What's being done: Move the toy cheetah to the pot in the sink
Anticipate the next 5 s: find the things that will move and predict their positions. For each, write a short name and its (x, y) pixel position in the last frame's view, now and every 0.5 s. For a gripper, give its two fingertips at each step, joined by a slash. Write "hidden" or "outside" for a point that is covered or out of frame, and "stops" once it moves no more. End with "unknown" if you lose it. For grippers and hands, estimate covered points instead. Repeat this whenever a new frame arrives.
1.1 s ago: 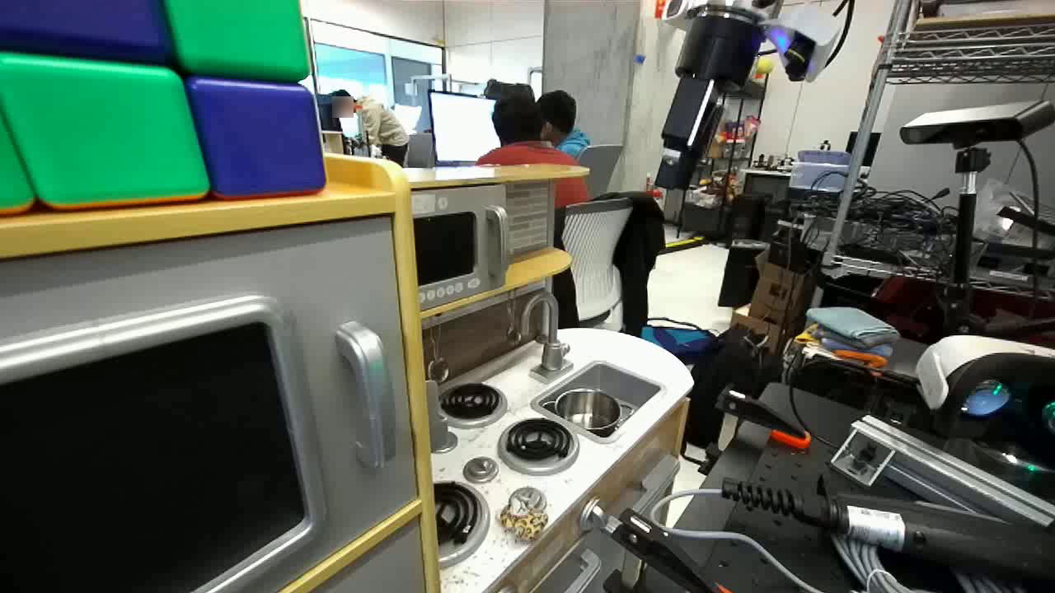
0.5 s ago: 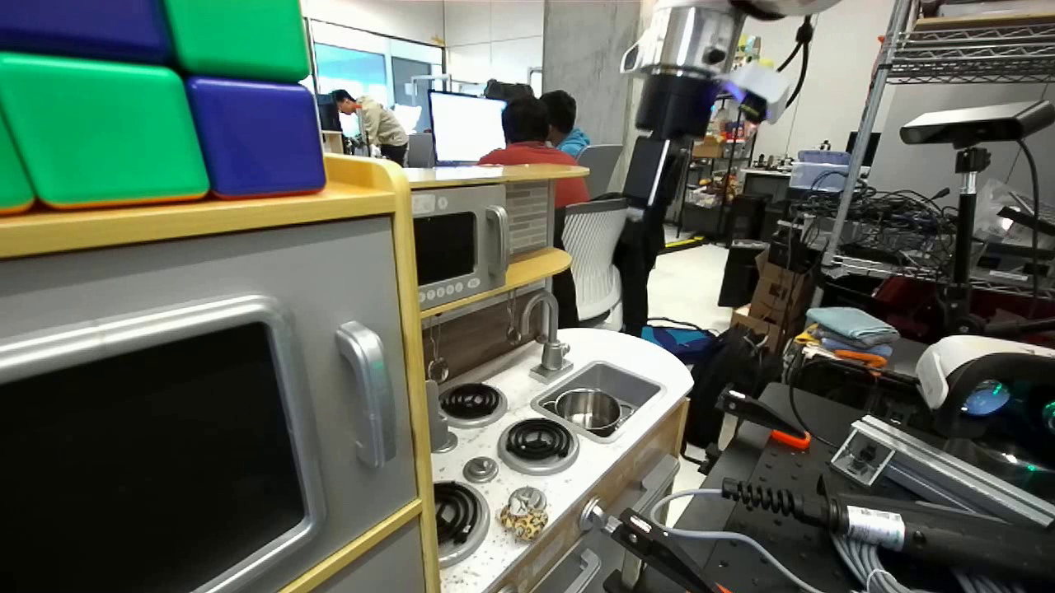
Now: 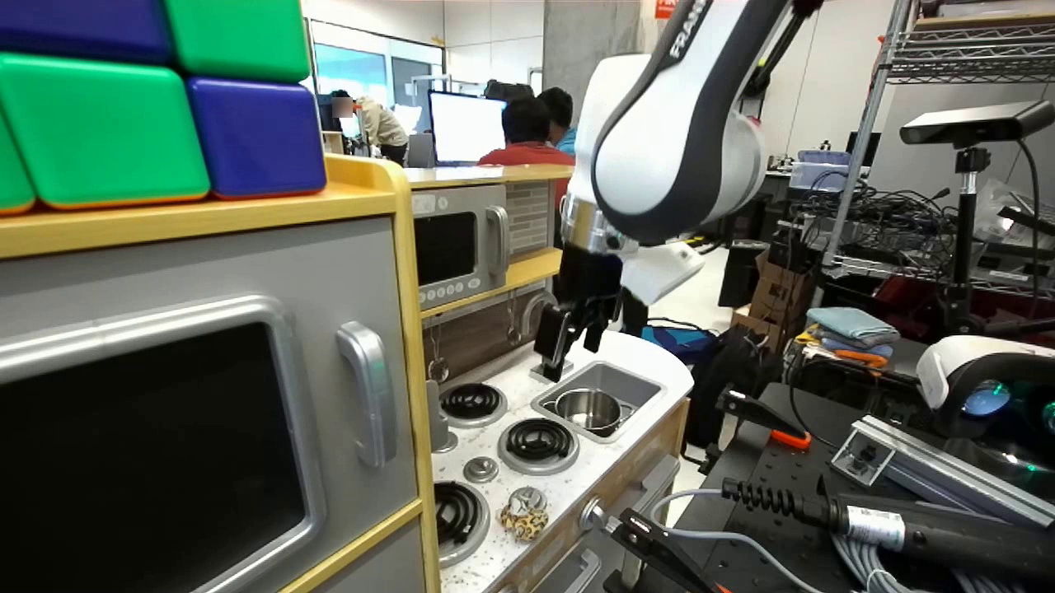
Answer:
spotted toy cheetah: (524, 521) (524, 521) (524, 521) (524, 521) (524, 521) (525, 521) (524, 501) (517, 423) (553, 373) (591, 402) (586, 416)
gripper: (590, 349)/(554, 375) (578, 386)/(541, 417) (588, 421)/(551, 455) (567, 455)/(529, 492) (554, 479)/(514, 518) (554, 495)/(515, 536) (539, 518)/(519, 539) (517, 456)/(511, 461) (569, 376)/(563, 378) (611, 389)/(604, 391) (603, 379)/(571, 392)

